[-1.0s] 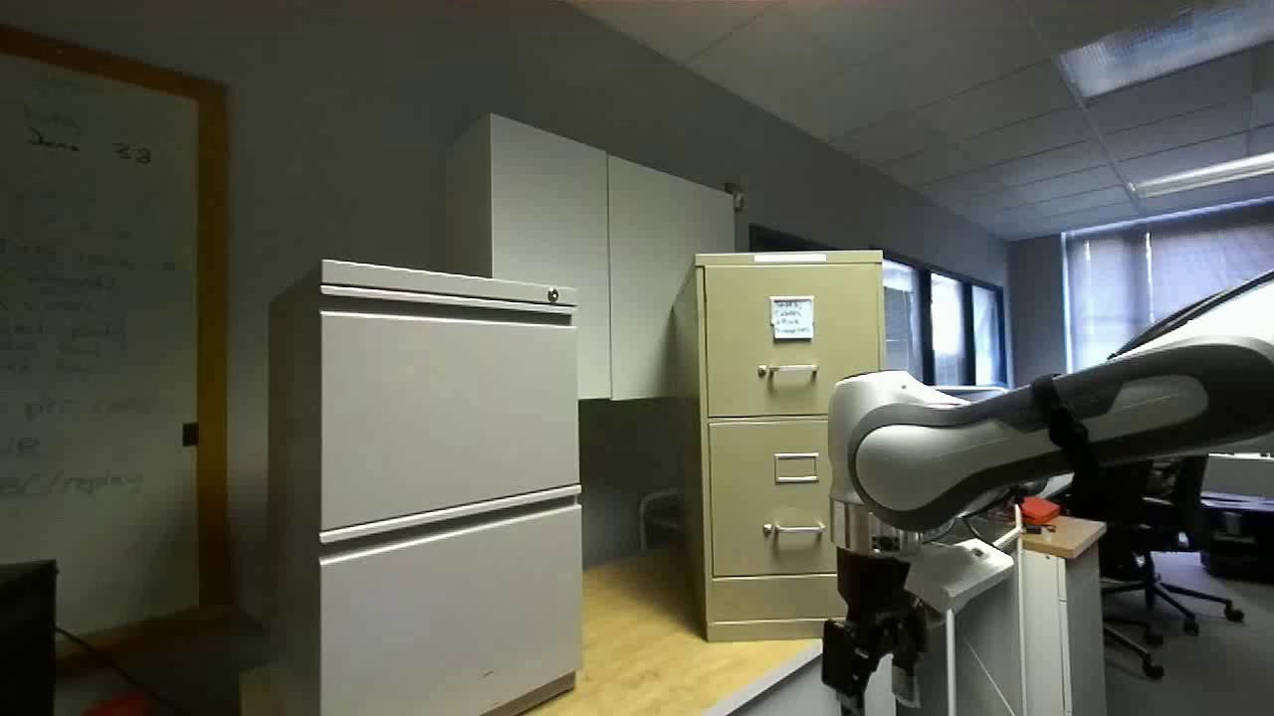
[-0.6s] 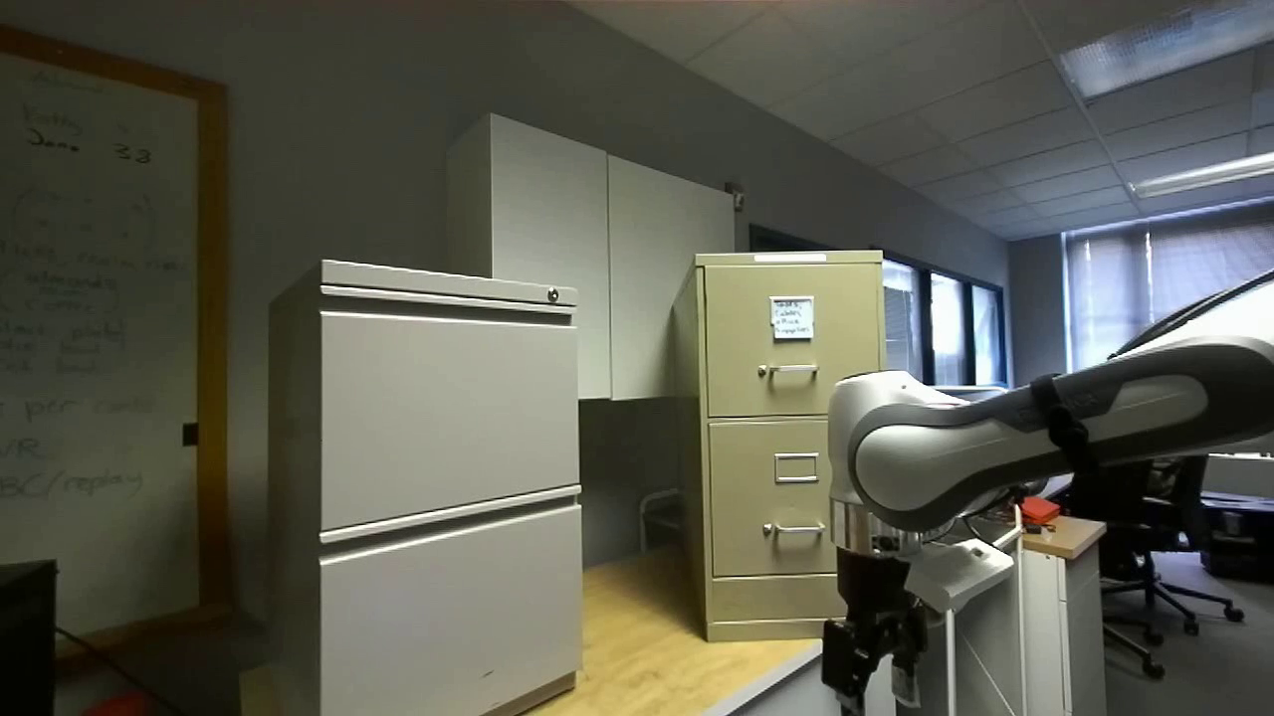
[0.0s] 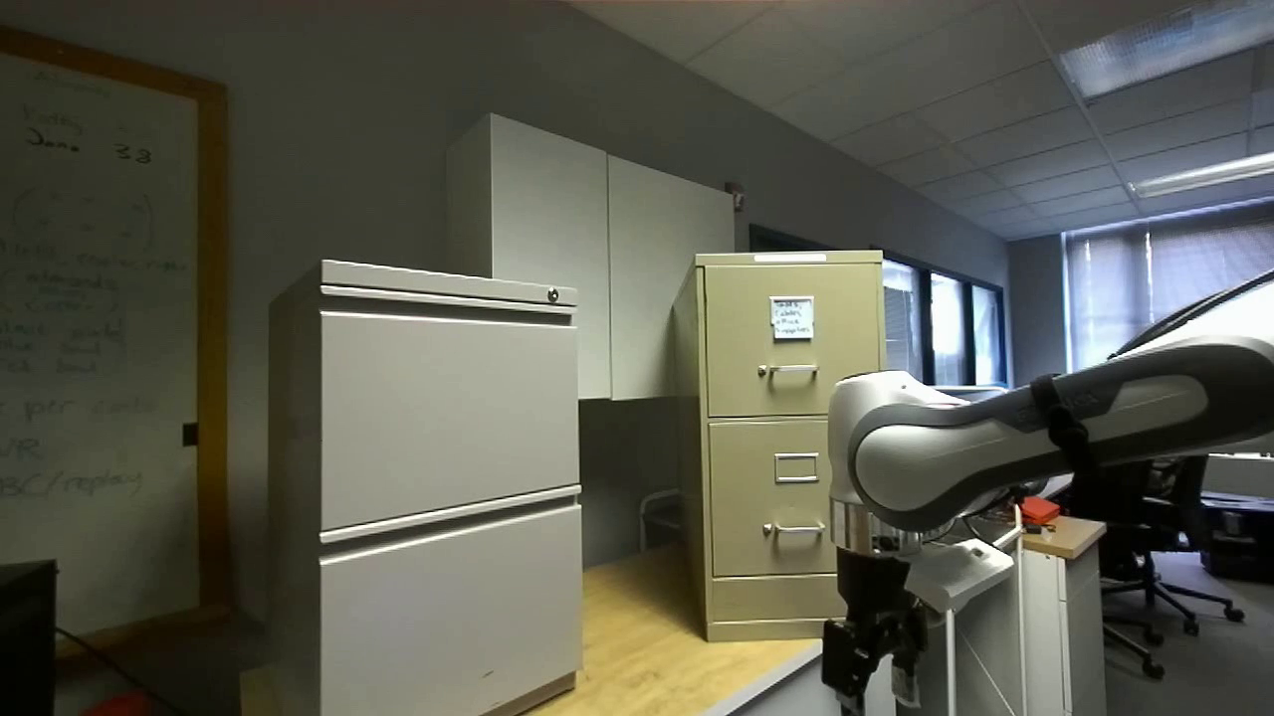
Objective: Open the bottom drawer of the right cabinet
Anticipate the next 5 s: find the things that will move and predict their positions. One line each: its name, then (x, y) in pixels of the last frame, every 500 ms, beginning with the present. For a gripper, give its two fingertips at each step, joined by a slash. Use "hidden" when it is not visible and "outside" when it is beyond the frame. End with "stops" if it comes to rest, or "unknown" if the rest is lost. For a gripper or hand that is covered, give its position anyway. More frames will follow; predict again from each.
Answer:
gripper: (903, 695)/outside (881, 671)/(829, 690) (843, 624)/(790, 619) (833, 587)/(787, 571) (823, 556)/(784, 535) (834, 549)/(799, 522) (846, 550)/(814, 518) (830, 547)/(801, 513) (816, 567)/(793, 541) (807, 550)/(798, 540) (806, 545)/(804, 544)

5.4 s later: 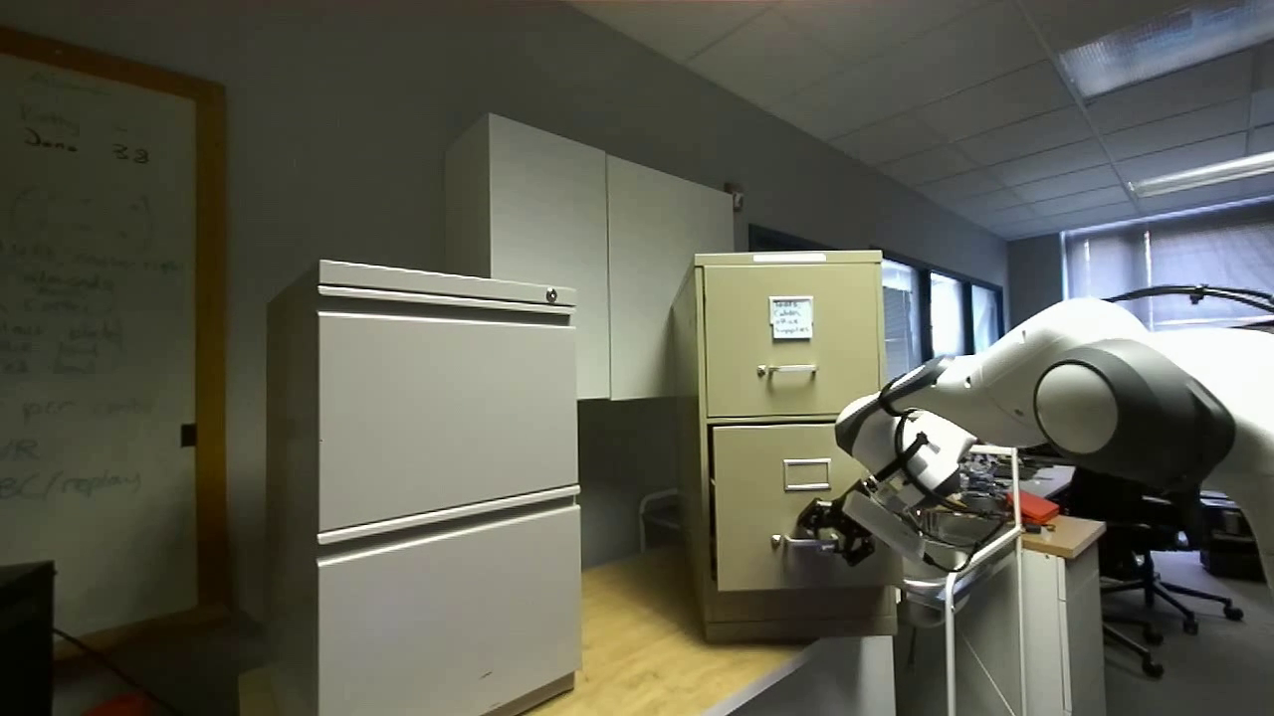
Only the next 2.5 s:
olive filing cabinet drawer: (806, 507) (819, 521) (833, 535) (843, 545) (850, 553) (854, 557)
gripper: (814, 556)/(813, 555) (831, 575)/(829, 574) (852, 599)/(851, 598) (873, 624)/(867, 619) (886, 642)/(846, 613) (877, 638)/(820, 604)

